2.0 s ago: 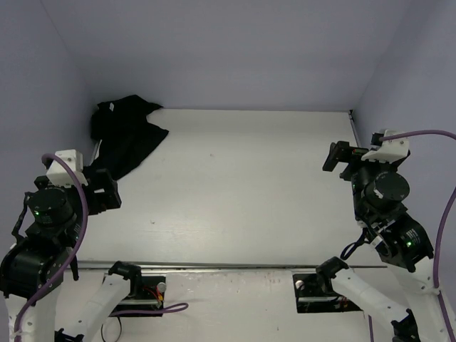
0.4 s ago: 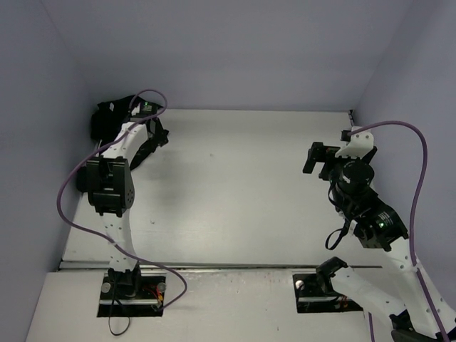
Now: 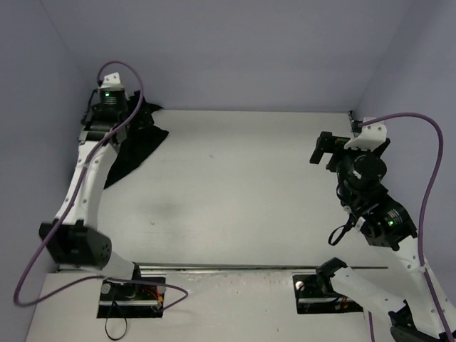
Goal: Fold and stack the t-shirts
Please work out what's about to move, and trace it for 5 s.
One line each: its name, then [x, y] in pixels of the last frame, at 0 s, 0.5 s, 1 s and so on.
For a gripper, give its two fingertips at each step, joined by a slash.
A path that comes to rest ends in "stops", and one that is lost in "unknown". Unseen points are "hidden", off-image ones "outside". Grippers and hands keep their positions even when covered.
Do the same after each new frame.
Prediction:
black t-shirt: [121, 143] [121, 143] [121, 143] [121, 143] [124, 143] [137, 145] [209, 174] [228, 182] [228, 182] [228, 181] [230, 169]
robot's left gripper: [119, 126]/[147, 117] [73, 150]/[113, 145] [103, 154]/[134, 145] [134, 161]/[153, 151] [128, 155]/[139, 148] [147, 156]/[149, 155] [197, 138]/[214, 135] [161, 156]/[177, 155] [149, 167]/[162, 168] [159, 171]/[162, 171] [159, 180]/[163, 180]
robot's right gripper: [319, 137]/[356, 141] [339, 134]/[380, 139] [338, 141]/[378, 146] [321, 146]/[359, 148] [312, 145]/[349, 146] [312, 146]/[349, 147] [295, 145]/[329, 146] [270, 162]/[292, 164] [278, 177]/[300, 181] [277, 191]/[294, 196] [281, 162]/[290, 165]

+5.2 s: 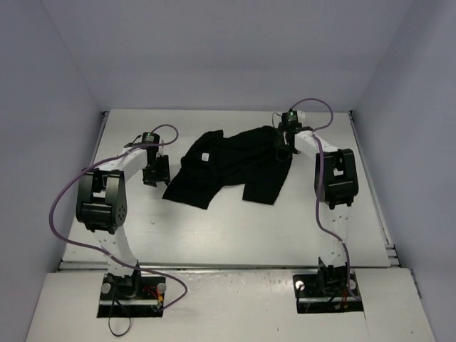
black t-shirt: [231, 163] [231, 163] [231, 163] [231, 163] [231, 163] [234, 158] [233, 132] [214, 104] [217, 113] [218, 134] [215, 167]
robot's left gripper: [156, 185]/[167, 184] [165, 185]/[181, 184] [164, 190]/[179, 189] [173, 188]/[175, 188] [173, 190]/[174, 190] [169, 172]/[170, 172] [146, 76]/[148, 75] [120, 27]/[120, 25] [113, 21]/[113, 20] [145, 137]/[146, 136] [120, 212]/[136, 200]
robot's right gripper: [278, 147]/[288, 149] [287, 137]/[308, 142] [268, 168]/[293, 171] [236, 191]/[256, 191] [238, 197]/[251, 197] [282, 181]/[285, 181] [331, 96]/[334, 97] [334, 46]/[338, 46] [335, 29]/[339, 29] [315, 151]/[319, 151] [286, 191]/[300, 193]

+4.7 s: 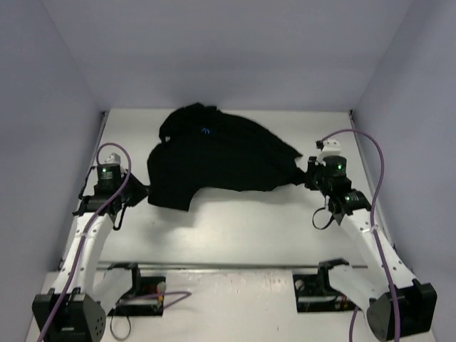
black t-shirt: [218, 156] [214, 172] [212, 180] [216, 175] [224, 166] [229, 162] [228, 165] [228, 168] [228, 166] [228, 160] [227, 160]
robot's left gripper: [148, 191]/[150, 190] [114, 204]/[135, 191] [140, 180]/[160, 174] [155, 179]/[173, 172] [167, 168]/[187, 159] [184, 208]/[205, 205] [206, 216]/[226, 212] [194, 199]/[217, 191] [156, 193]/[176, 186] [156, 170]/[176, 164] [155, 186]/[174, 177]
robot's right gripper: [305, 174]/[311, 174] [292, 183]/[307, 186] [286, 179]/[299, 182] [294, 151]/[307, 153] [308, 136]/[323, 139] [304, 173]/[320, 178] [302, 172]/[318, 179] [303, 175]/[318, 182] [300, 186]/[314, 192] [300, 171]/[314, 176] [326, 166]/[340, 174]

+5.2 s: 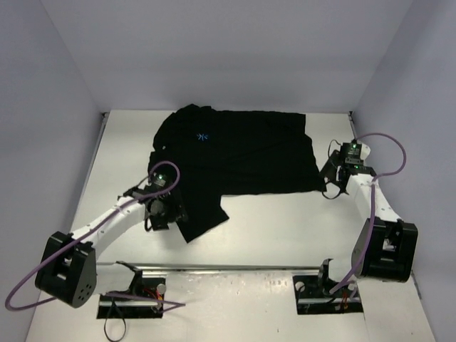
robot's left gripper: [168, 225]/[186, 218] [175, 232]/[192, 225] [183, 234]/[191, 231] [186, 233]/[188, 232] [186, 233]/[188, 232] [183, 230]/[185, 230] [183, 221]/[184, 220] [174, 220]/[176, 219] [161, 208]/[163, 207] [155, 172]/[157, 171] [163, 147]/[165, 146]
robot's right gripper: [325, 174]/[339, 182] [324, 178]/[338, 187] [323, 181]/[336, 189] [318, 188]/[332, 196] [317, 185]/[330, 193] [321, 184]/[328, 187] [318, 186]/[320, 187] [323, 191]/[325, 192] [326, 193]/[328, 194] [325, 178]/[327, 179] [321, 173]/[323, 173]

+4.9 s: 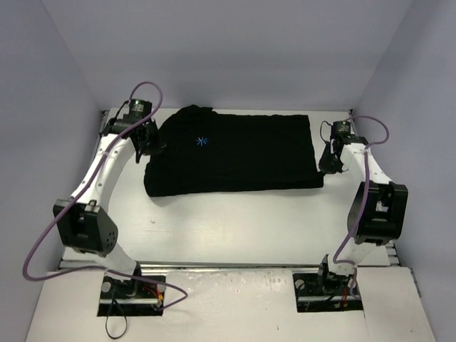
black t-shirt: [232, 153] [232, 153] [232, 152] [232, 151] [232, 150] [232, 150] [227, 160] [218, 169] stops
robot's left gripper: [159, 152]/[161, 152] [166, 147]/[168, 146] [169, 141]/[171, 140] [175, 134]/[177, 134] [160, 121]/[178, 120] [152, 181]/[163, 180] [144, 195]/[152, 193] [129, 196]/[144, 191] [134, 215]/[148, 210] stops
robot's right gripper: [323, 173]/[325, 174] [318, 170]/[320, 170] [315, 165]/[317, 166] [310, 161]/[315, 163] [315, 151]/[324, 155] [310, 177]/[318, 180] [317, 195]/[324, 199] [286, 169]/[299, 170] [197, 181]/[214, 167] [173, 197]/[187, 177] [169, 202]/[182, 182]

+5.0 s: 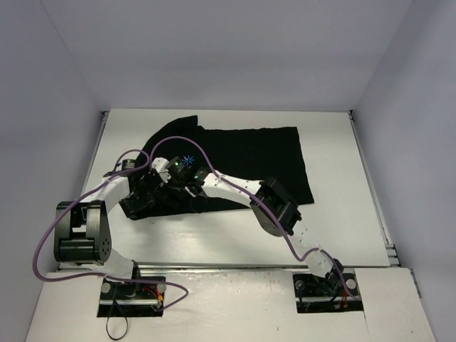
robot's left gripper: [136, 216]/[149, 208] [136, 216]/[149, 208] [136, 216]/[149, 208] [138, 185]/[153, 178] [161, 193]/[176, 190] [149, 189]/[163, 184] [149, 177]/[164, 171] [151, 208]/[157, 206] [142, 212]/[146, 210] stops
robot's right gripper: [169, 202]/[182, 182] [179, 189]/[194, 169] [207, 149]/[226, 135] [269, 158]/[293, 158] [288, 188]/[312, 193] [303, 186]/[326, 196] [294, 166]/[309, 173] [292, 197]/[293, 198] [307, 202]/[308, 203] [300, 186]/[302, 187] [303, 199]/[304, 200]

